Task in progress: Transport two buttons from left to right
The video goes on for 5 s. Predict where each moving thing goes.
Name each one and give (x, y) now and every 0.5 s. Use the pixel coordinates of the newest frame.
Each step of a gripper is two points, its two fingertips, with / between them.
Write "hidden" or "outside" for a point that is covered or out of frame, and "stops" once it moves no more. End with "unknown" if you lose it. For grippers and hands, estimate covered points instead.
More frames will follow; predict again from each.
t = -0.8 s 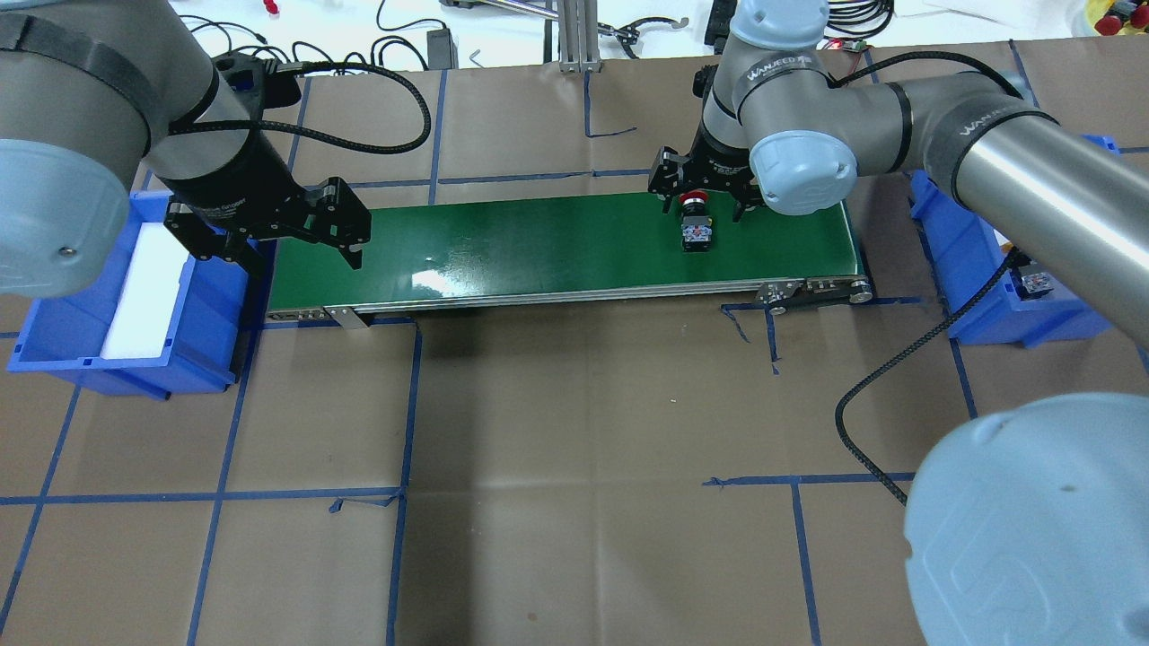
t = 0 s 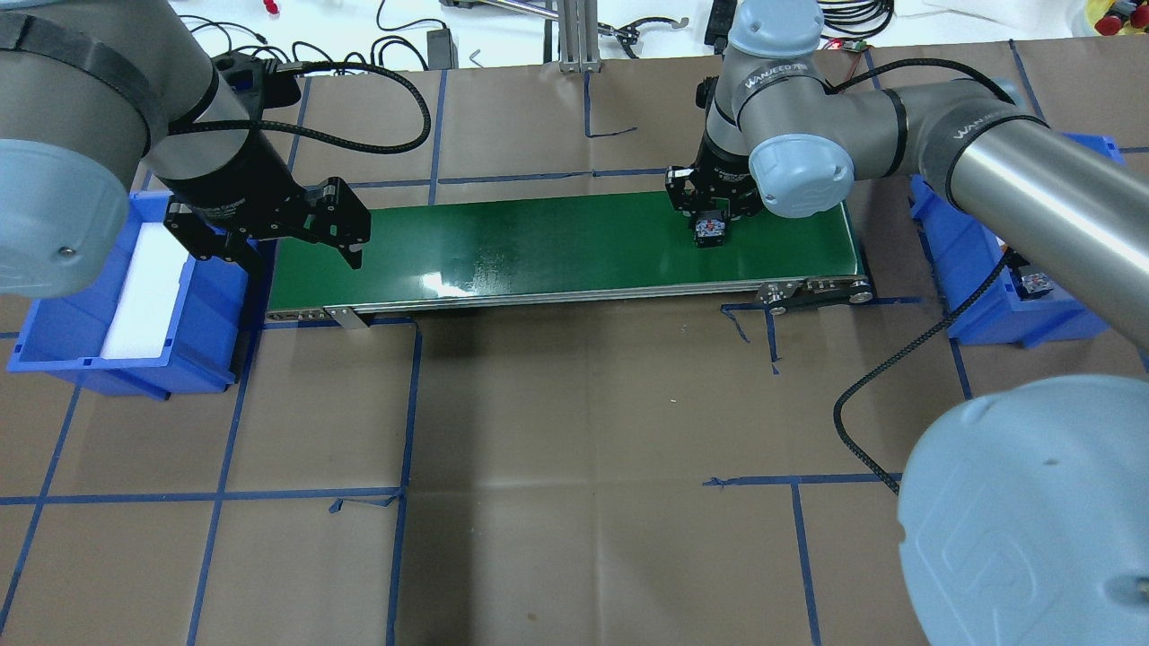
red-capped push button: (709, 219) (851, 166) (992, 114) (1061, 99) (1051, 127) (1025, 159) (998, 188) stops
robot's right gripper: (694, 223)/(721, 225) (754, 164)/(785, 166) (954, 85)/(990, 80) (1061, 109)/(1095, 103) (1030, 141)/(1060, 136) (994, 175)/(1023, 172) (979, 192)/(1006, 191) (980, 192)/(1008, 191) (974, 175)/(1031, 172) (989, 115)/(1060, 108) (982, 87)/(1064, 80)

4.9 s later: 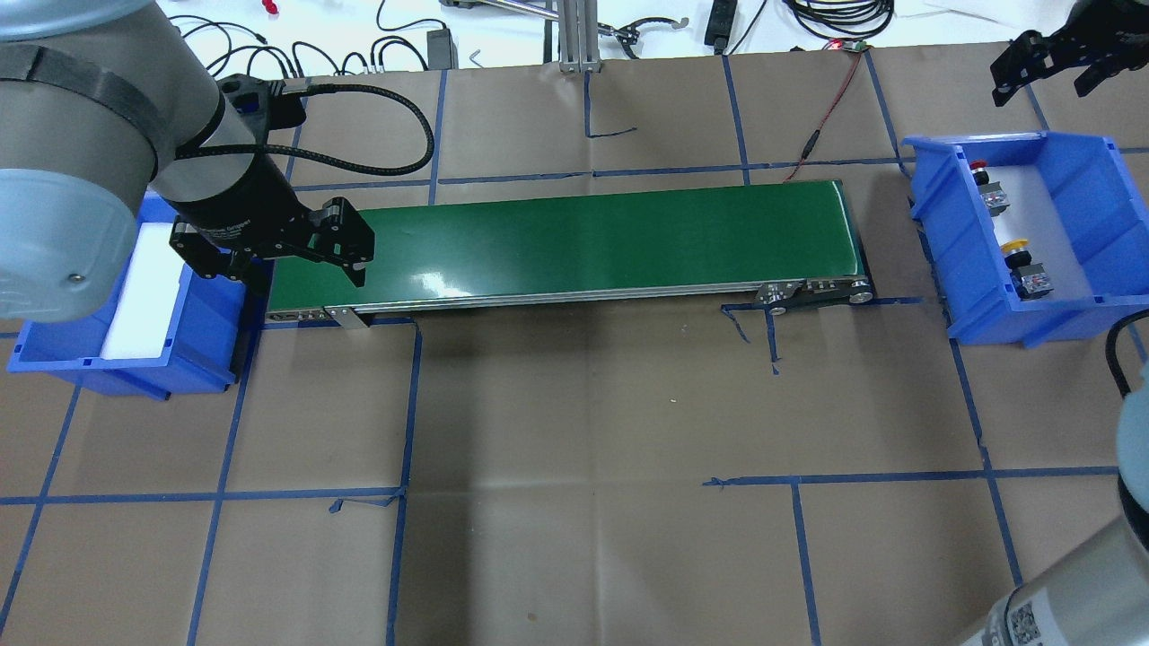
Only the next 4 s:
robot's right gripper: (994, 88)/(1074, 81) (894, 100)/(983, 95) (790, 133)/(887, 120) (791, 194)/(891, 184) (789, 193)/(889, 183) (789, 191)/(889, 181) (788, 192)/(888, 182) stops

